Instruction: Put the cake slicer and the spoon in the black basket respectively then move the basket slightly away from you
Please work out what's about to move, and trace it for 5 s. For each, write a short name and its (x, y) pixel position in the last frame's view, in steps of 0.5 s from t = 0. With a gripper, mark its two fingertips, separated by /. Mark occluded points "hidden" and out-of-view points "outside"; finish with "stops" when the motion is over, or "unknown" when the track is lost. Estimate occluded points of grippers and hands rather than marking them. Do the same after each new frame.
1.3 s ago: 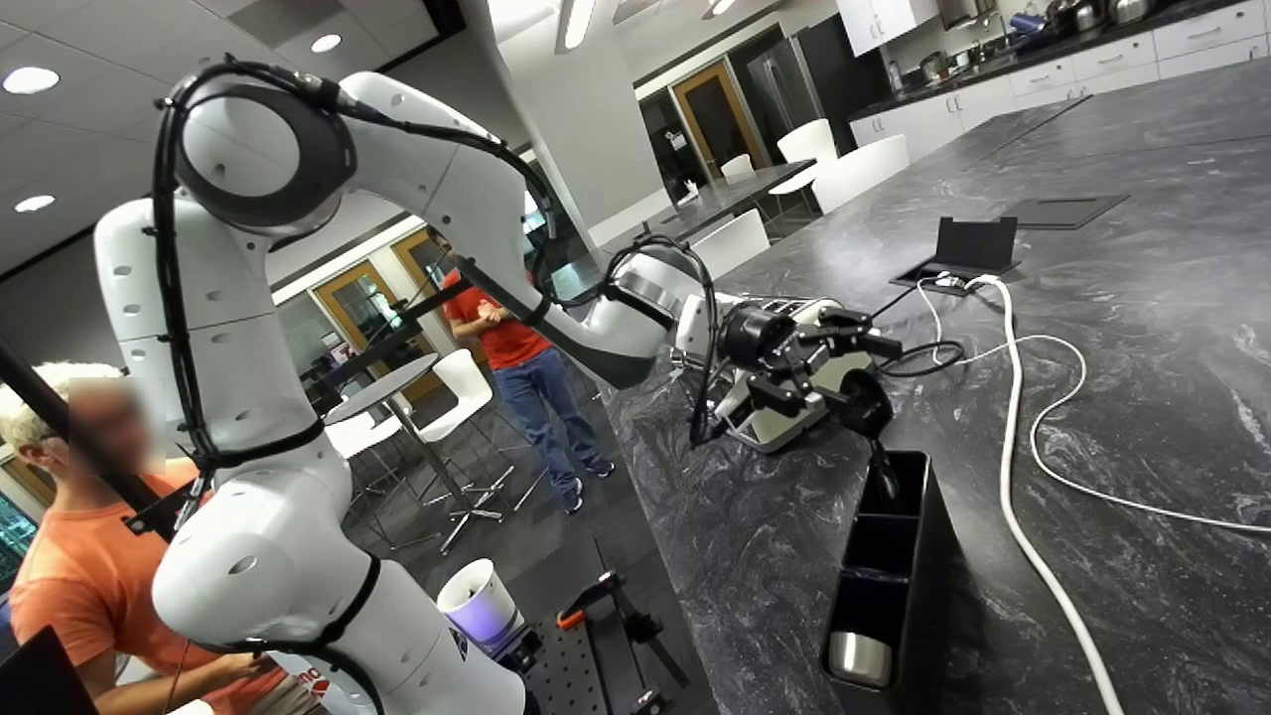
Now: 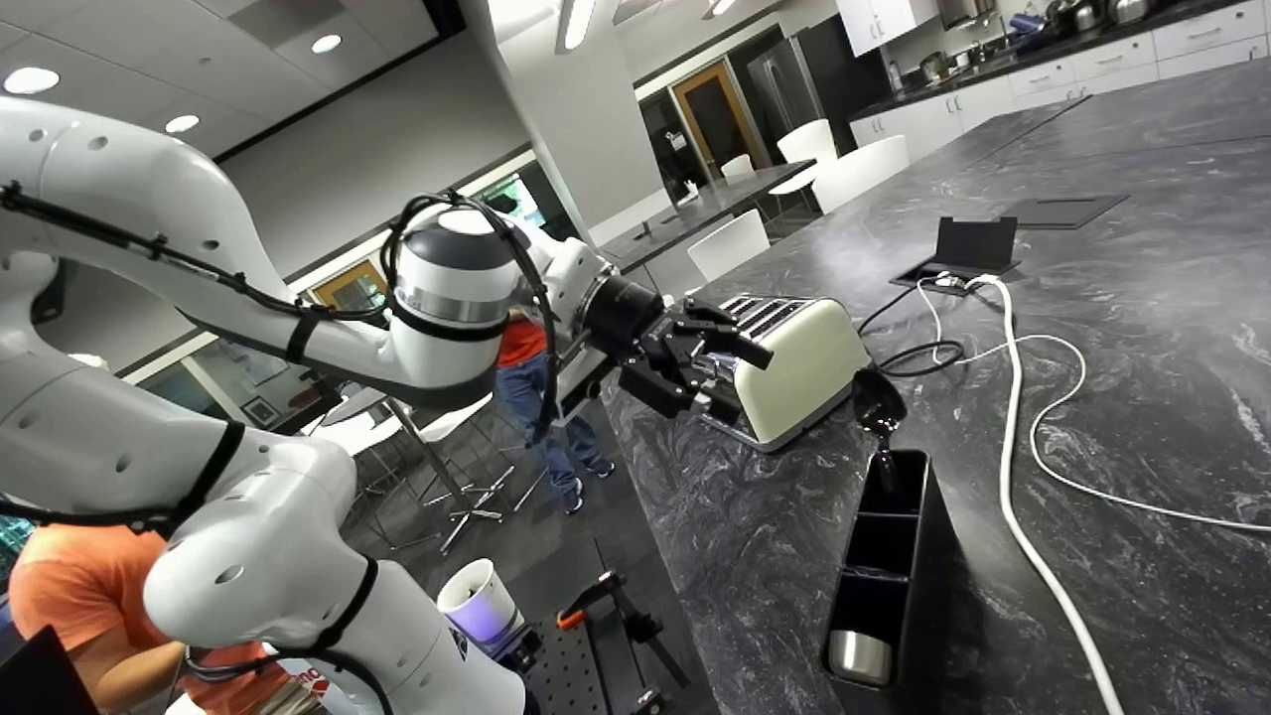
gripper: (741, 409)/(767, 360) (755, 402)/(761, 366) (778, 435)/(756, 415) (782, 448)/(756, 431) (800, 456)/(756, 463) (824, 516)/(761, 534) (838, 505)/(768, 536) (864, 482)/(787, 518) (879, 488)/(799, 520) (871, 526)/(791, 548) (873, 538)/(793, 554)

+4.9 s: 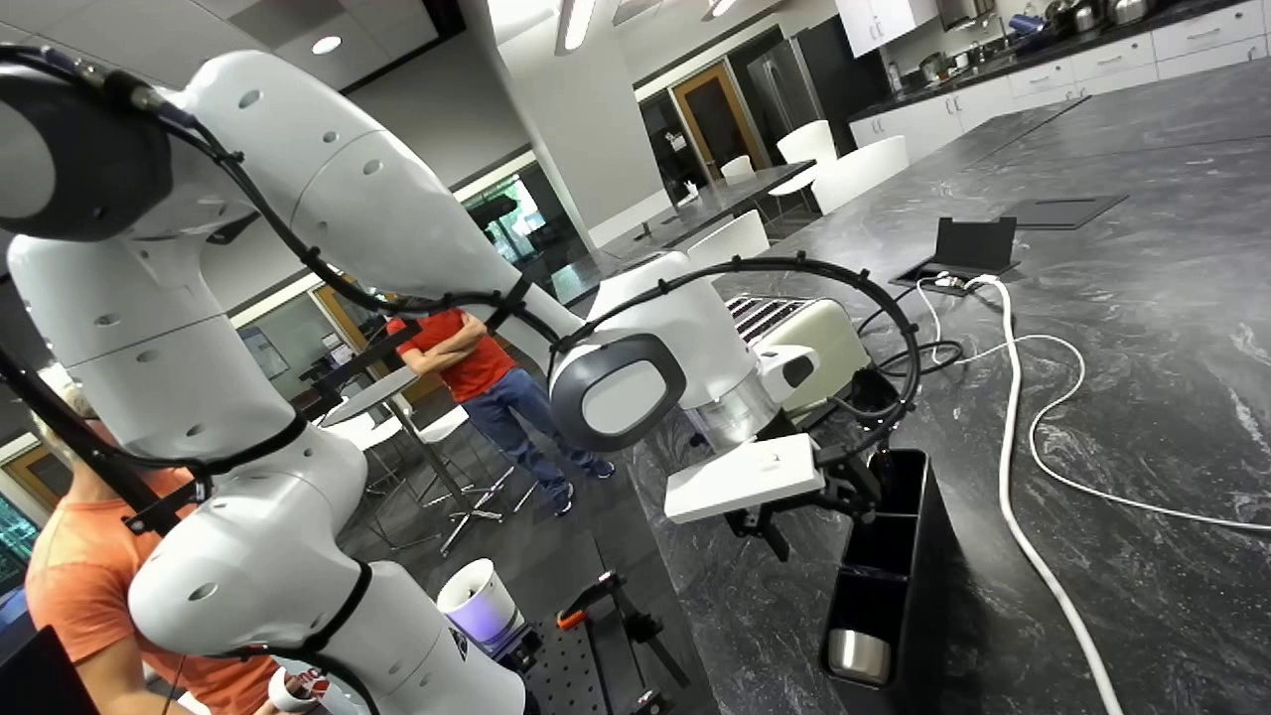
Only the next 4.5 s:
black rectangular basket: (892, 578) (889, 573) (889, 571) (890, 562) (886, 531) (882, 501) stops
black serving spoon: (882, 437) (871, 437) (856, 437) (836, 435) (810, 428) (784, 422) (778, 416) stops
dark cake slicer: (872, 580) (874, 570) (873, 560) (867, 541) (863, 507) (860, 473) (864, 449) (877, 438) stops
gripper: (872, 537)/(791, 554) (870, 545)/(828, 552) (864, 546)/(852, 548) (848, 534)/(837, 537) (806, 481)/(796, 486) (812, 455)/(804, 462) (830, 467)/(823, 474) (839, 458)/(821, 474) (847, 414)/(802, 458) (790, 365)/(736, 415)

